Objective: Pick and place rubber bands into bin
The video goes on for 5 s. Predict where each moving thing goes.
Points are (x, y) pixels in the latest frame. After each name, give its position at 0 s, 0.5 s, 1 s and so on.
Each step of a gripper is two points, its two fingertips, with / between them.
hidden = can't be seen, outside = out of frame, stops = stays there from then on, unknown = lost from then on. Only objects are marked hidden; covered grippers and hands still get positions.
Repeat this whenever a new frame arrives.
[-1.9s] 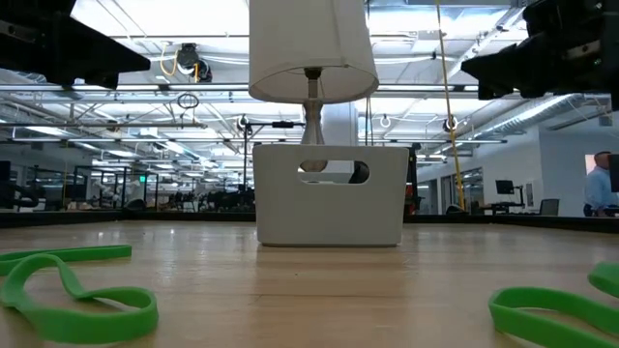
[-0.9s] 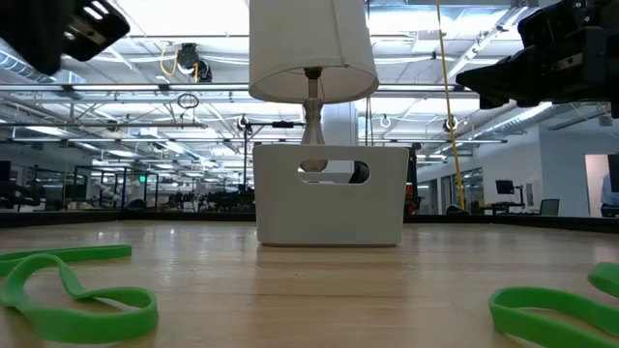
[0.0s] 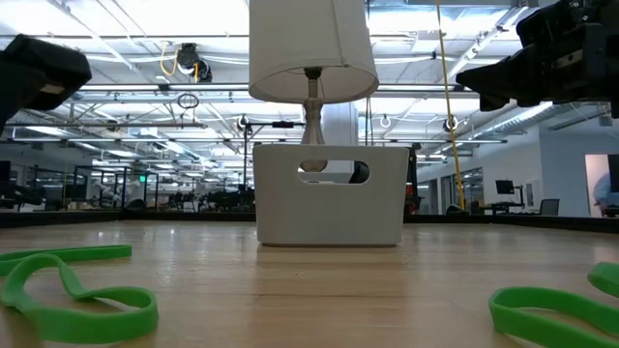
robot's left gripper: outside outside outside (181, 33)/(179, 33) (243, 58)/(242, 58) (321, 119)/(320, 119) (333, 150)/(331, 149) (278, 85)/(276, 85) (210, 65)/(210, 65) (204, 88)/(204, 88) (202, 78)/(200, 77)
robot's right gripper: (458, 74)/(458, 74) (458, 75)/(458, 75) (458, 77)/(458, 77) (458, 77)/(458, 77) (458, 77)/(458, 77) (458, 78)/(458, 78) (459, 81)/(459, 81) (459, 77)/(459, 77) (459, 74)/(459, 74) (460, 75)/(460, 75) (464, 53)/(457, 56)

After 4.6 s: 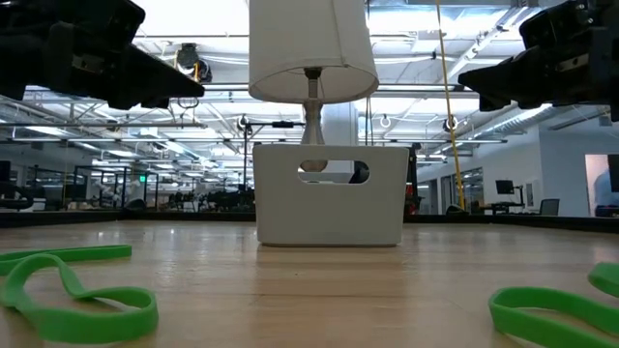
green rubber band: (609, 280) (609, 280) (609, 280) (609, 280) (609, 282) (608, 285) (605, 299) (475, 59) (486, 116) (423, 65) (339, 100)
robot's left gripper: (202, 88)/(202, 88) (206, 52)/(205, 52) (215, 56)/(214, 56) (217, 66)/(215, 66) (215, 74)/(214, 74) (215, 78)/(213, 78) (212, 87)/(211, 87) stops
robot's right gripper: (460, 75)/(460, 75) (458, 56)/(449, 61) (484, 23)/(451, 37) (512, 40)/(449, 71) outside/(543, 169) outside/(544, 291) (617, 299)/(600, 294) (465, 64)/(465, 64) (463, 105)/(463, 105) (412, 54)/(412, 54) (340, 97)/(340, 97)

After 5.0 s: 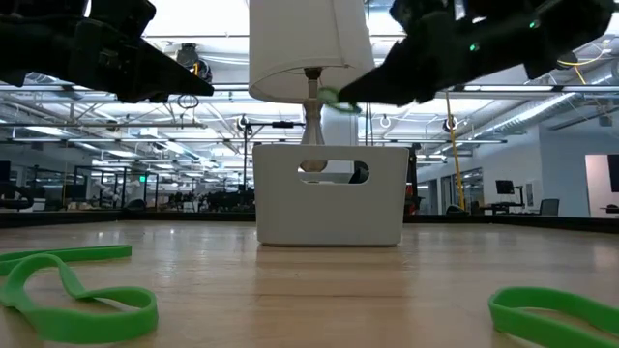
green rubber band: (62, 257) (62, 257) (62, 257) (62, 257) (62, 257) (62, 257) (62, 257) (62, 257) (63, 257) (70, 257) (118, 124)
robot's left gripper: (212, 88)/(211, 88) (212, 88)/(211, 88) (211, 95)/(209, 94) (210, 96)/(209, 96) (210, 98)/(208, 98) (195, 120)/(192, 120) (139, 127)/(137, 126) (110, 221)/(70, 224) (119, 265)/(83, 283) (113, 274)/(111, 275) (154, 113)/(153, 113)
robot's right gripper: (340, 97)/(340, 97) (338, 118)/(339, 120) (350, 103)/(346, 111) (410, 61)/(410, 61) (454, 69)/(454, 69) (458, 75)/(458, 75) stops

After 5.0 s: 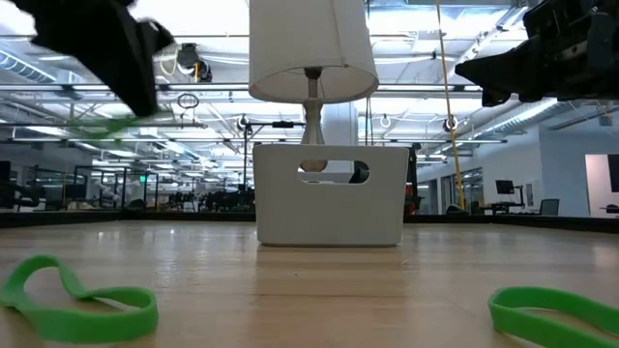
green rubber band: (118, 124) (134, 99) (196, 96) (302, 147) (307, 158) (312, 170) (317, 160) hidden hidden hidden hidden
robot's left gripper: (154, 113)/(153, 113) (150, 87)/(150, 87) (213, 79)/(213, 79) (303, 131)/(303, 131) (318, 165)/(319, 160) (316, 163)/(317, 152) (319, 135)/(321, 132) (320, 126)/(322, 121) (308, 127)/(306, 128) (244, 51)/(244, 51) (185, 69)/(185, 69)
robot's right gripper: (458, 72)/(458, 72) (458, 77)/(458, 77) (457, 77)/(457, 77) (457, 78)/(457, 78) (457, 81)/(457, 81) (457, 81)/(457, 81) (457, 81)/(457, 81) (455, 85)/(455, 85) (455, 87)/(455, 87) stops

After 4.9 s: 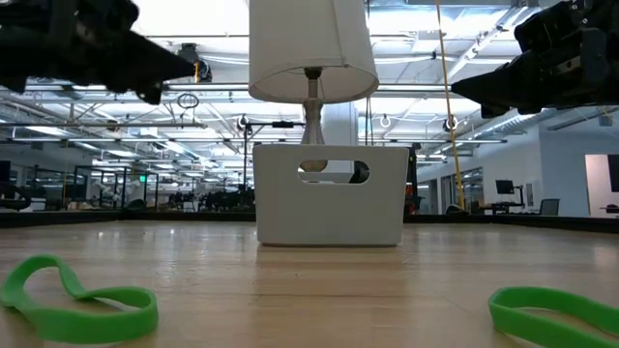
robot's left gripper: (193, 66)/(193, 65) (167, 81)/(167, 81) (169, 81)/(166, 79) (171, 82)/(169, 80) (171, 79)/(169, 77) (171, 81)/(169, 79) (171, 82)/(169, 80) (171, 83)/(169, 81) (171, 85)/(168, 84) (171, 93)/(168, 92) (172, 93)/(170, 92)
robot's right gripper: (455, 91)/(455, 91) (454, 90)/(454, 90) (451, 96)/(449, 97) outside outside outside outside outside (467, 33)/(467, 34) (477, 96)/(477, 96) (437, 58)/(437, 58)

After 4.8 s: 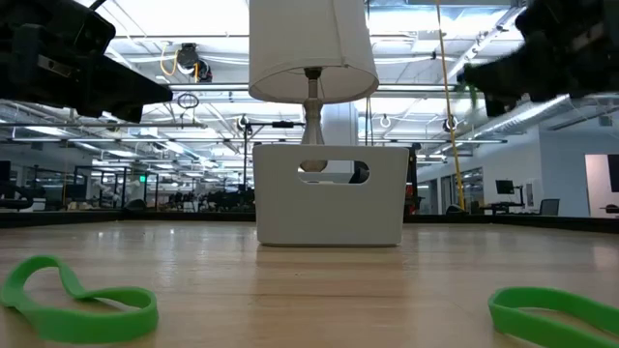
green rubber band: (468, 84) (412, 110) (356, 136) (343, 143) hidden hidden hidden hidden hidden hidden hidden
robot's right gripper: (459, 77)/(459, 77) (383, 45)/(383, 45) (331, 117)/(331, 117) (335, 125)/(331, 133) (338, 114)/(331, 125) (394, 37)/(383, 48) (471, 46)/(468, 48) outside outside outside outside

